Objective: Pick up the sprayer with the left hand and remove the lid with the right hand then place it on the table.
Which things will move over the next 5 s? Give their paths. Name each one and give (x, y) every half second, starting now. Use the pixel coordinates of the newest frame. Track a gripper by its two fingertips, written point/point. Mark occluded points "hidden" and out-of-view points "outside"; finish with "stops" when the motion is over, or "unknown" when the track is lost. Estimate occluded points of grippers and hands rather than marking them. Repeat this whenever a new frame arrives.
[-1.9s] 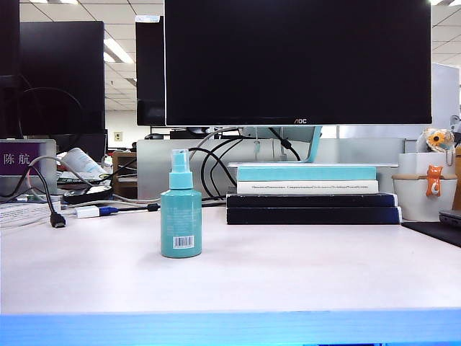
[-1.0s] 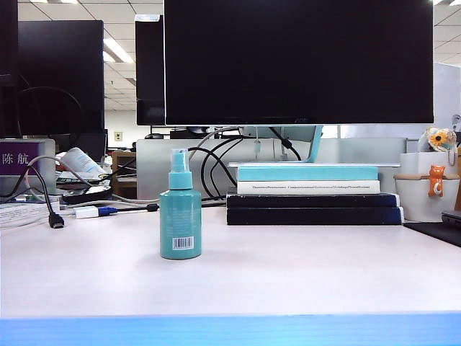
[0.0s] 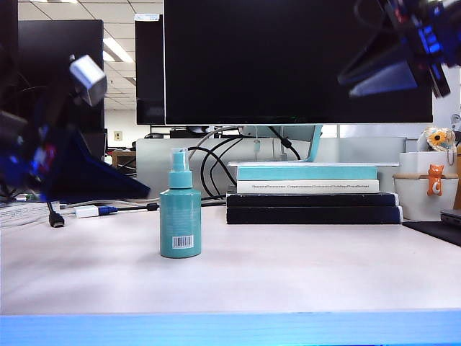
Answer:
teal spray bottle: (181, 211) (181, 211) (181, 211) (184, 208) (190, 215) (193, 216) (209, 216) (214, 216) (218, 210) (217, 164) (253, 121)
clear plastic lid: (180, 160) (180, 160) (180, 160) (184, 157) (190, 159) (193, 159) (209, 159) (214, 159) (216, 155) (221, 109) (255, 61)
robot's left gripper: (144, 191)/(149, 195) (163, 218)/(170, 228) (188, 226)/(194, 233) (194, 219)/(197, 209) (206, 176)/(202, 152) (224, 245)/(226, 253) (226, 249)/(233, 259) (232, 231)/(238, 236) (236, 228)/(241, 225) (238, 169)/(243, 152) (266, 155)/(268, 130)
robot's right gripper: (335, 72)/(344, 88) (332, 83)/(343, 101) (333, 86)/(344, 103) (330, 79)/(339, 97) (323, 58)/(329, 81) (325, 64)/(331, 86) (325, 68)/(332, 90) (325, 77)/(332, 98) (324, 78)/(332, 99) (310, 31)/(310, 73) outside/(266, 53)

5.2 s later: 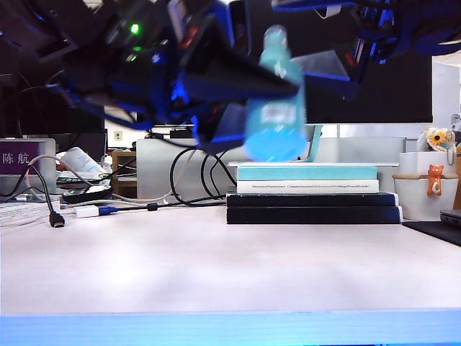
teal spray bottle: (275, 101) (289, 108) (282, 110) (214, 159) (193, 172) (175, 193) (170, 200) (170, 208) stops
clear plastic lid: (275, 38) (279, 46) (310, 32) (302, 94) (316, 166) (325, 223) (320, 232) (310, 235) (314, 237) (308, 240) (313, 239)
robot's left gripper: (301, 123)/(302, 92) (315, 122)/(323, 93) (329, 138)/(334, 110) (226, 174)/(234, 169) (204, 179)/(212, 180) (186, 201)/(198, 202) (177, 212)/(194, 214) (172, 211)/(204, 210) (141, 86)/(175, 72) outside outside
robot's right gripper: outside/(266, 51) (264, 31)/(265, 44) (265, 32)/(267, 40) (288, 81)/(293, 85) (302, 173)/(307, 175) (300, 221)/(305, 223) (291, 224)/(308, 230) (282, 218)/(315, 229) (298, 60)/(339, 82) outside (449, 116)/(450, 117)

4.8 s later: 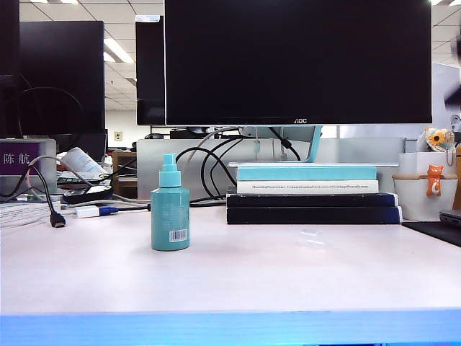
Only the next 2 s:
robot's right gripper: (444, 89)/(444, 89) outside outside outside outside

